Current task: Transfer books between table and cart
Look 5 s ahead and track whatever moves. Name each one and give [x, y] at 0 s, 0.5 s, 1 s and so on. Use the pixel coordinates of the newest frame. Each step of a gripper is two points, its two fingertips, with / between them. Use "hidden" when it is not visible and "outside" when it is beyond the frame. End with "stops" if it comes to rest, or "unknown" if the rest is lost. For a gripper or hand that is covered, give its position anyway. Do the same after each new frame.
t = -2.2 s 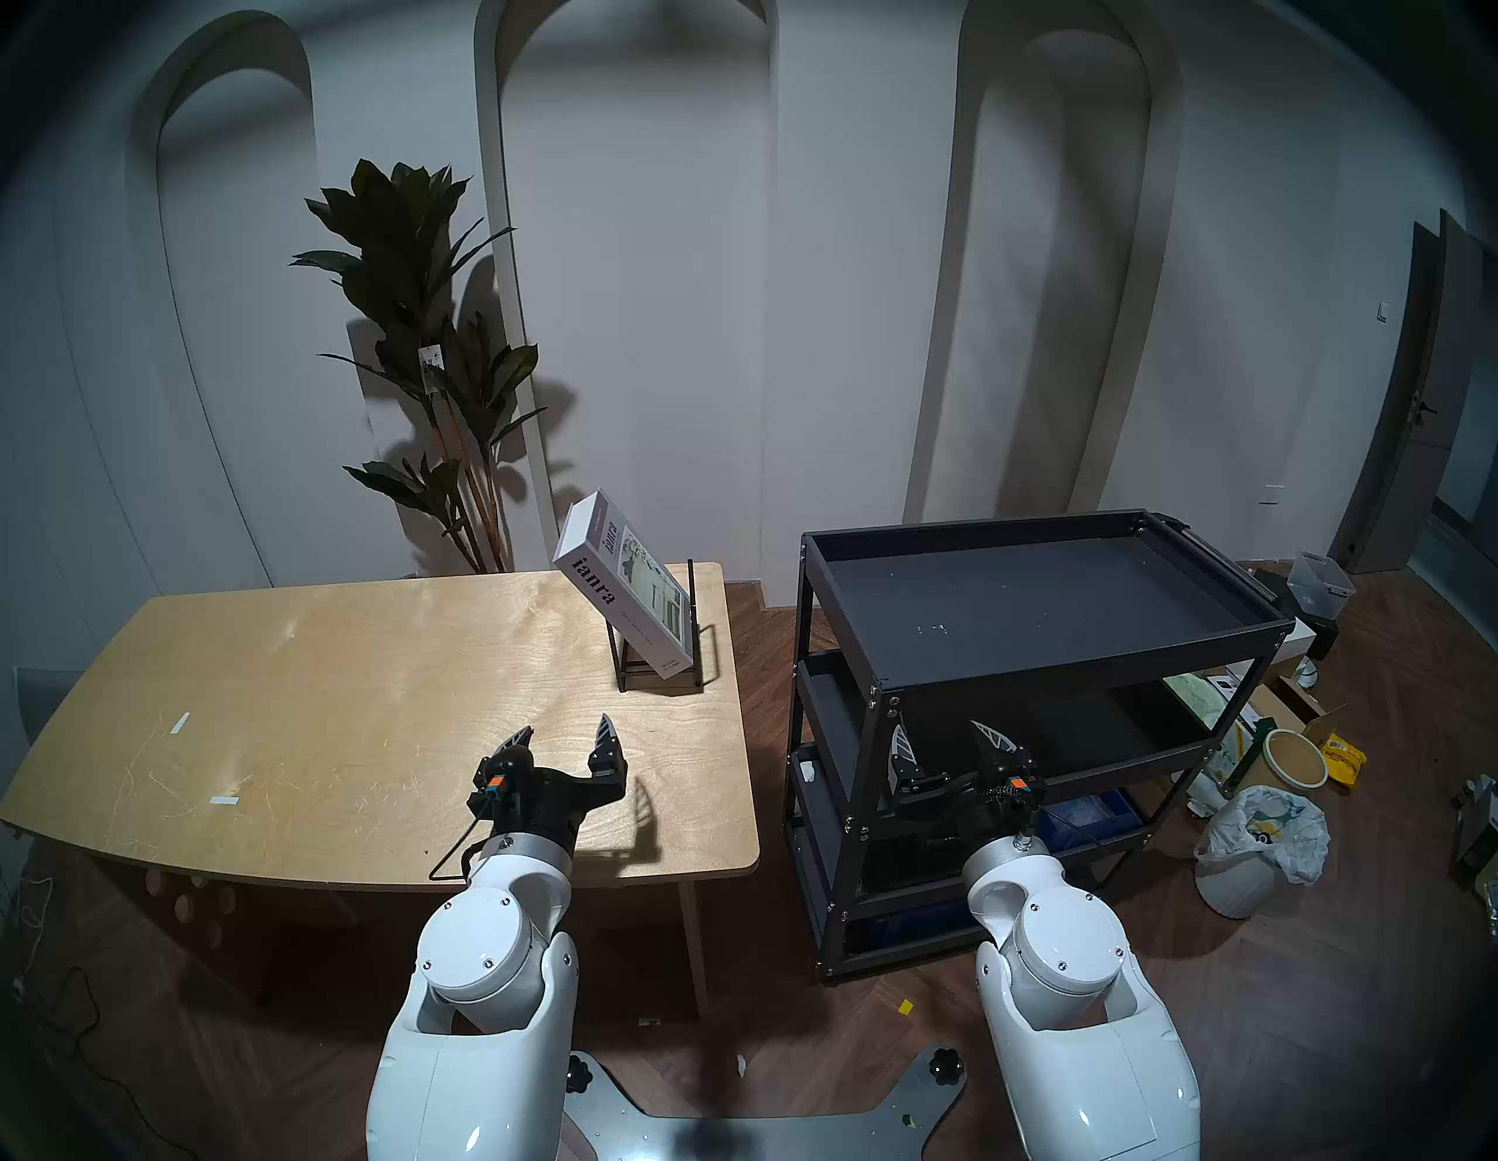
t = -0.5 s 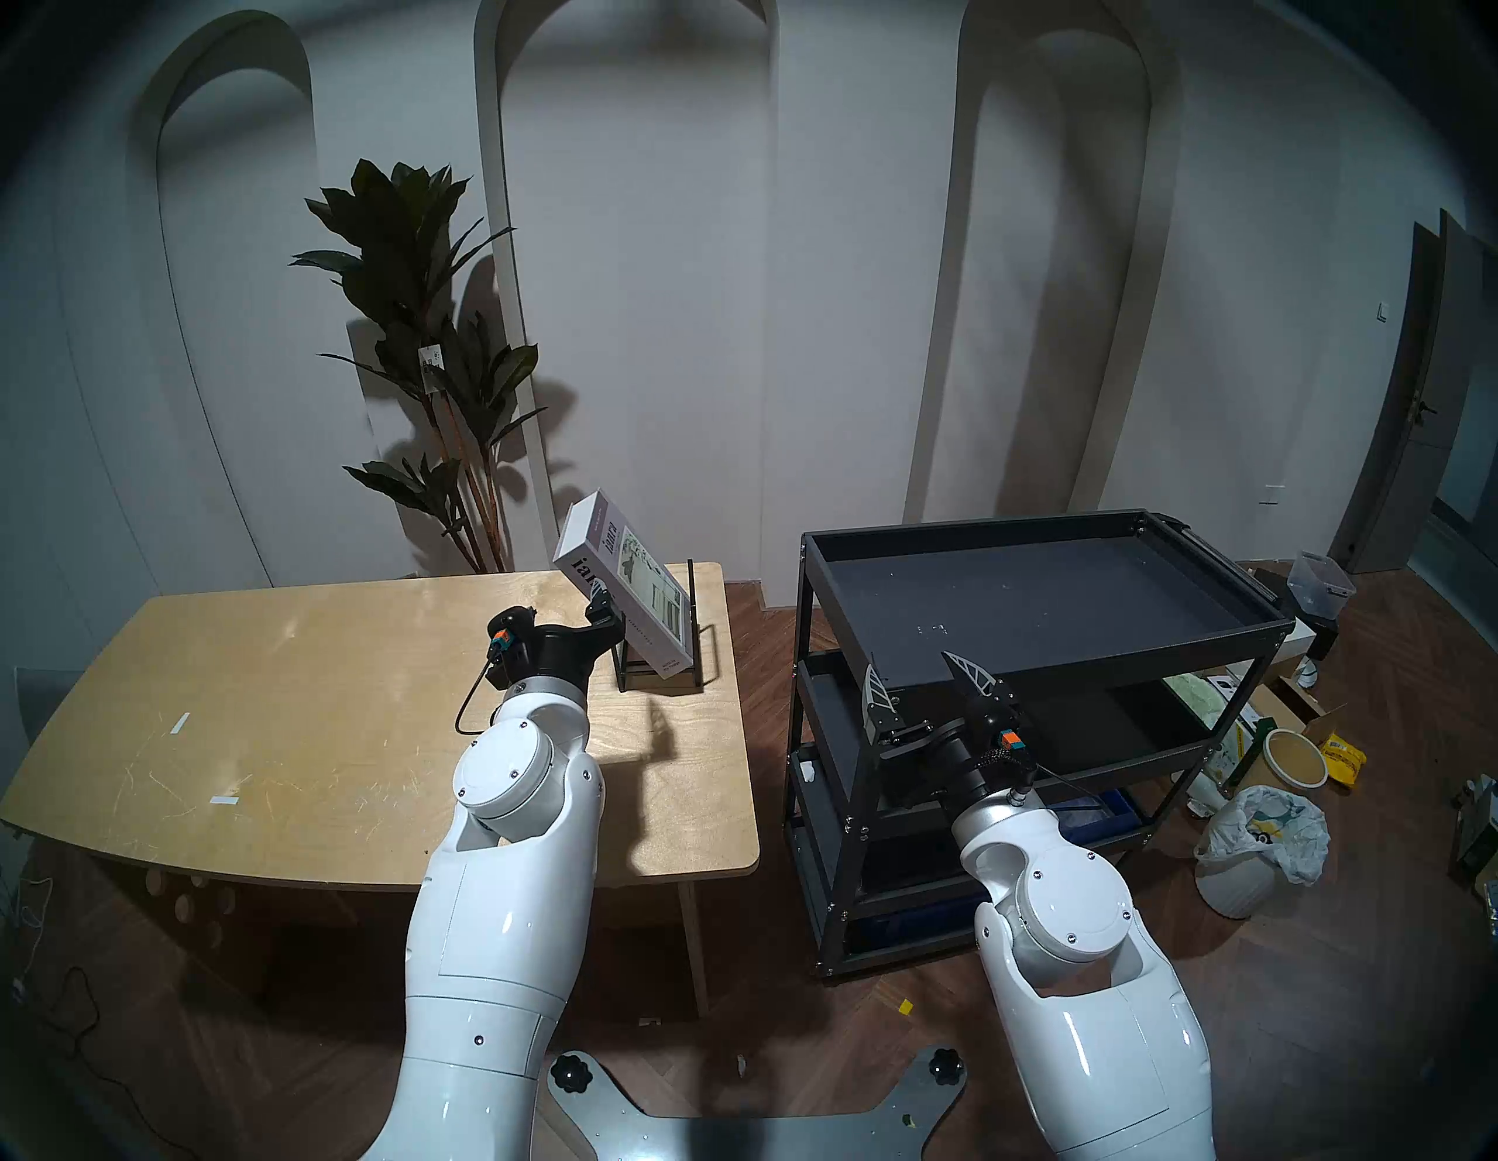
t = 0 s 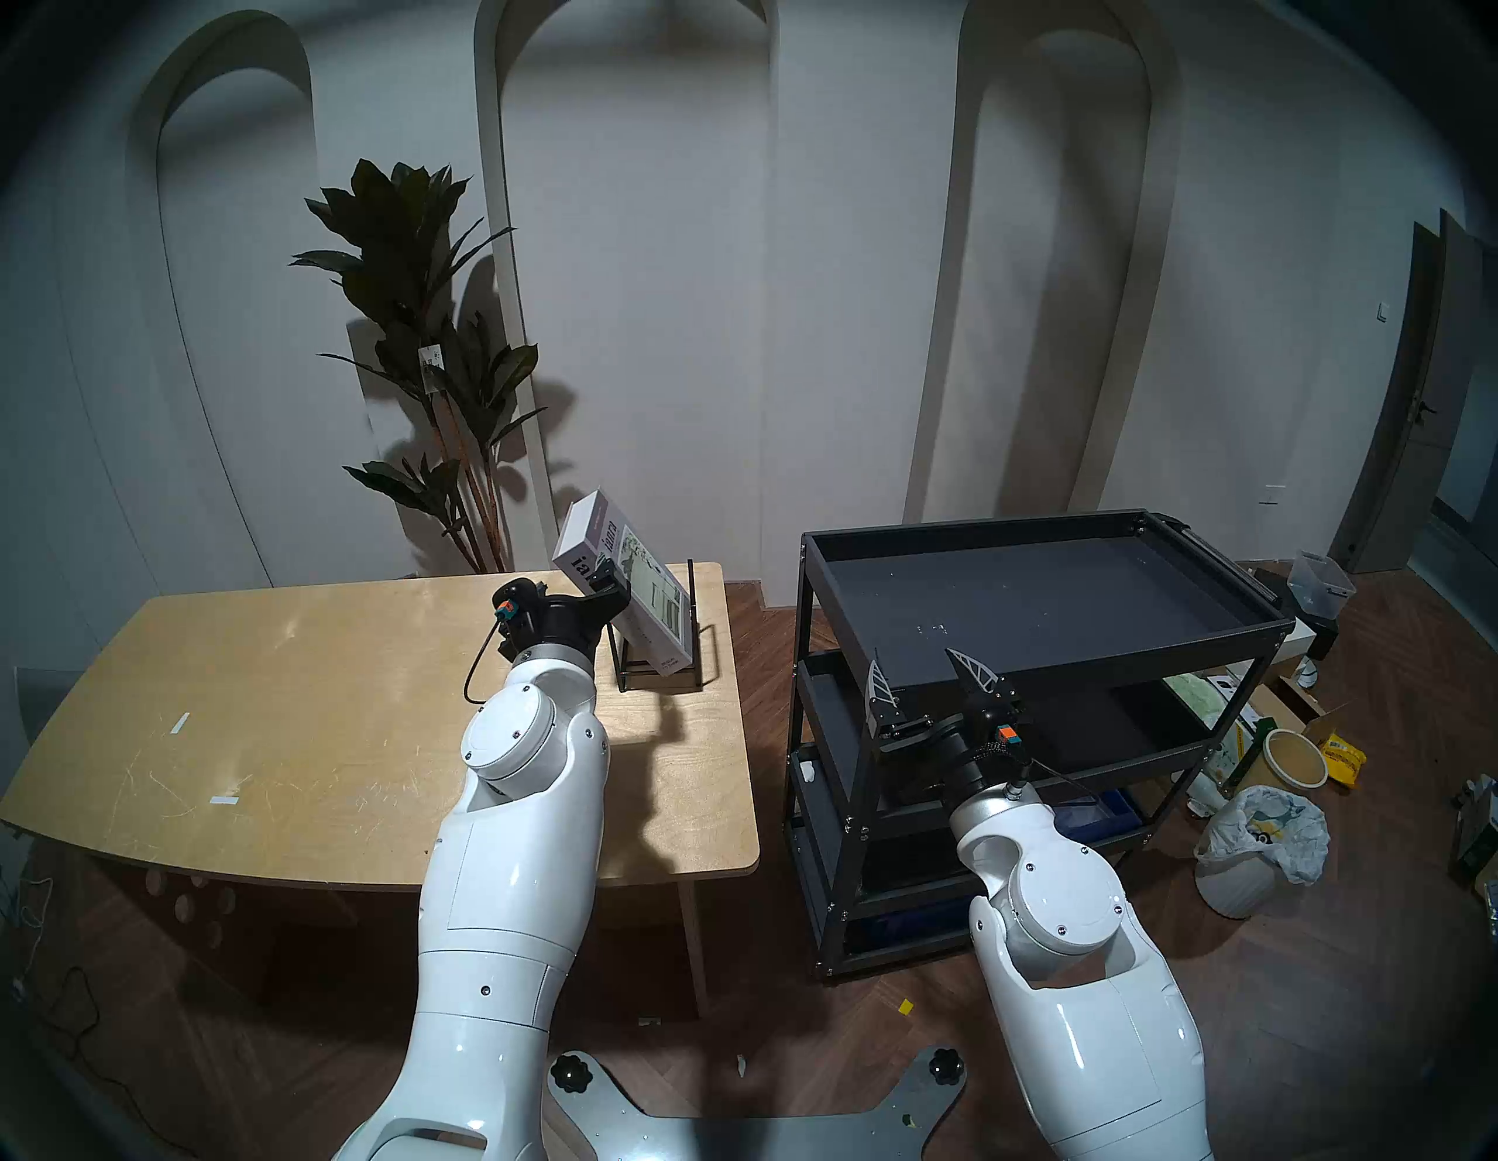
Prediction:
white book: [625, 585] [625, 585] [625, 585] [625, 585] [625, 585] [625, 585] [623, 583] [618, 576] [618, 557] [618, 538] [597, 520]
robot's left gripper: [537, 584]/[593, 554] [546, 573]/[601, 543] [545, 568]/[601, 539] [554, 568]/[609, 540] [553, 553]/[608, 525] [553, 552]/[607, 524] [560, 545]/[593, 528] [561, 534]/[589, 520] [579, 518]/[609, 504] [568, 500]/[600, 487] [539, 463]/[574, 448]
robot's right gripper: [936, 650]/[866, 663] [935, 649]/[865, 661] [936, 649]/[866, 661] [940, 649]/[871, 660] [940, 647]/[871, 658] [939, 644]/[870, 655] [935, 644]/[866, 655] [932, 643]/[863, 655] [930, 643]/[861, 654] [926, 643]/[857, 654] [894, 642]/[826, 663]

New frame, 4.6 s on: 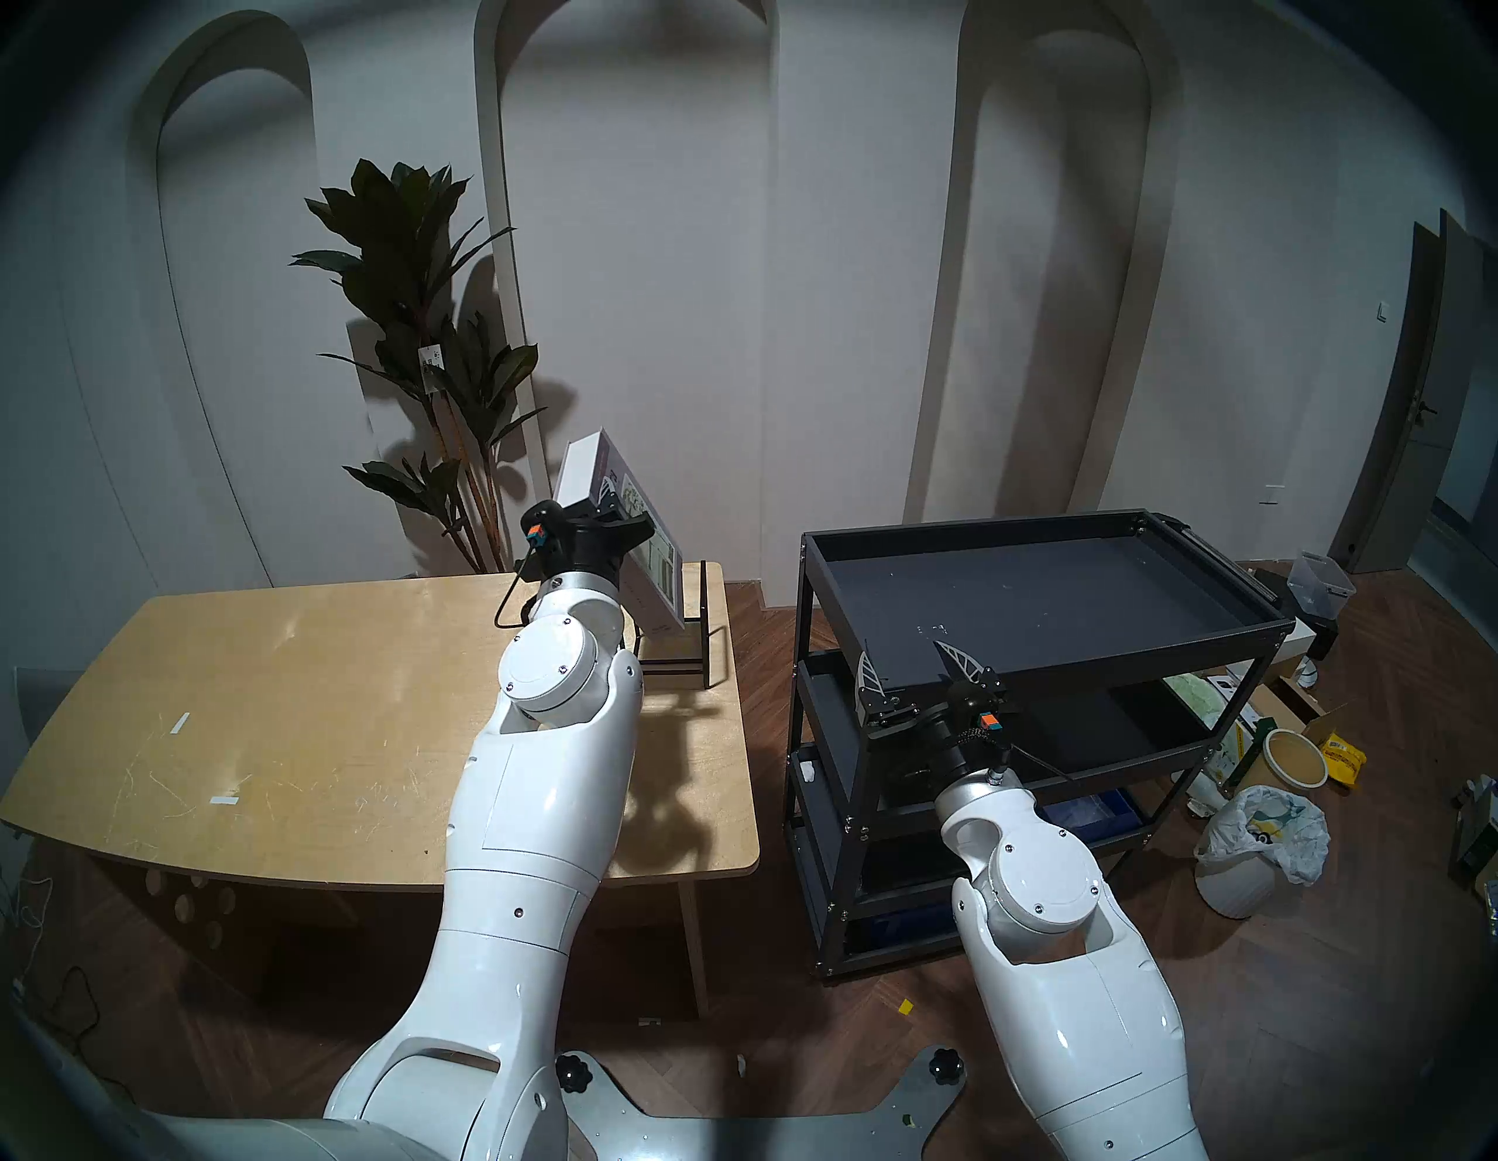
white book: [618, 534] [592, 516] [571, 509] [567, 512] [575, 513] [584, 524] [593, 536] [596, 533] [599, 532] [605, 539] [620, 521]
robot's left gripper: [563, 493]/[596, 480] [532, 459]/[567, 445] [502, 456]/[538, 439] [489, 460]/[526, 440] [490, 446]/[528, 427] [506, 463]/[545, 443] [521, 481]/[561, 462] [523, 481]/[563, 462] [530, 481]/[570, 465] [539, 483]/[580, 469] [549, 478]/[589, 465]
robot's right gripper: [924, 643]/[856, 654] [882, 638]/[814, 664] [787, 606]/[720, 654] [724, 615]/[664, 672] [678, 637]/[626, 702] [658, 622]/[603, 677] [653, 575]/[589, 618] [646, 560]/[579, 592] [638, 553]/[571, 580] [634, 553]/[566, 578] [611, 560]/[573, 573]

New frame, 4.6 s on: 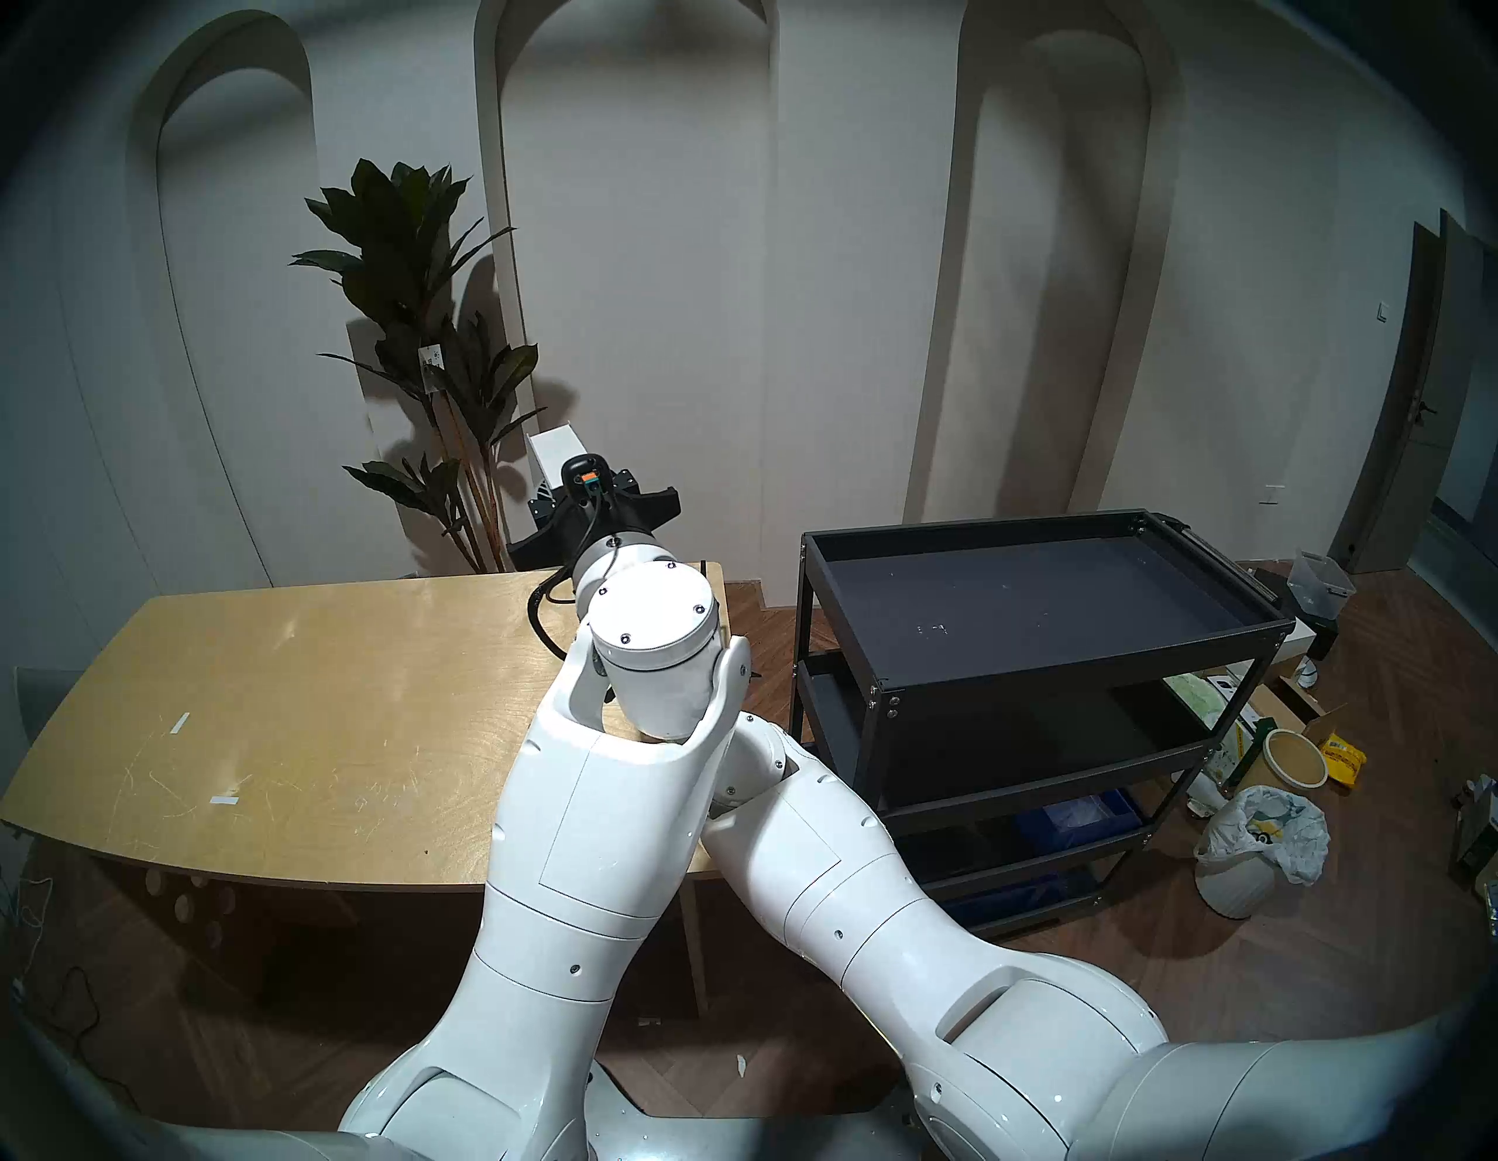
white book: [606, 541] [623, 515] [640, 490] [690, 435] [800, 411] [881, 444] [904, 491] [897, 521] [895, 530] [894, 541] [894, 547]
robot's left gripper: [542, 482]/[582, 469] [549, 477]/[590, 464] [560, 453]/[643, 430] [587, 378]/[686, 344] [497, 357]/[601, 309] [426, 466]/[512, 431] [412, 540]/[490, 512] [424, 550]/[502, 524] [428, 553]/[507, 526] stops
robot's right gripper: [632, 553]/[565, 577] [610, 559]/[573, 572] [616, 546]/[580, 557] [682, 477]/[645, 480] [802, 438]/[766, 435] [893, 460]/[860, 456] [912, 508]/[882, 508] [899, 544]/[872, 547] [902, 553]/[875, 555] [891, 579]/[865, 584] [889, 601]/[862, 605]

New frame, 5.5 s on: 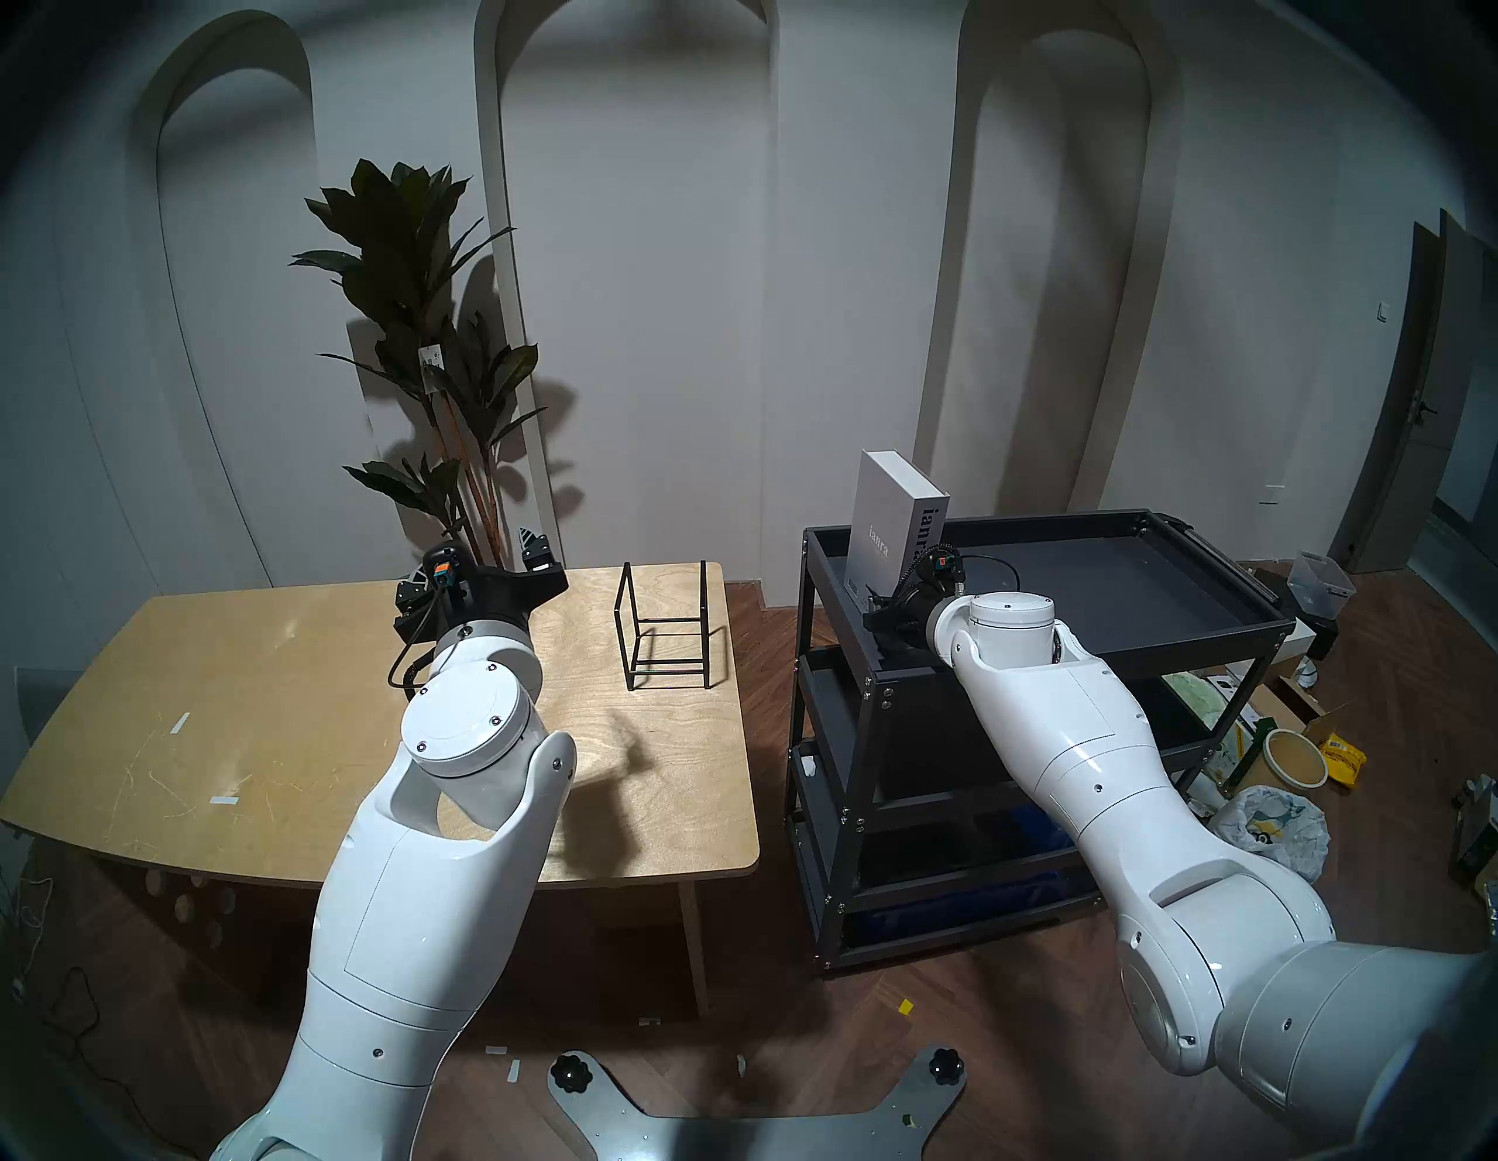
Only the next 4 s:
robot's left gripper: [433, 556]/[510, 531] [433, 556]/[510, 530] [446, 556]/[522, 531] [459, 553]/[536, 528] [464, 551]/[540, 527] [477, 536]/[556, 525] [471, 551]/[550, 550] [457, 559]/[534, 556] [456, 556]/[532, 552]
robot's right gripper: [887, 599]/[861, 602] [885, 610]/[858, 613] [893, 615]/[845, 620] [909, 612]/[858, 615] [921, 585]/[868, 586] [934, 557]/[878, 557] [954, 558]/[892, 559] [974, 583]/[910, 578] [963, 578]/[899, 574]

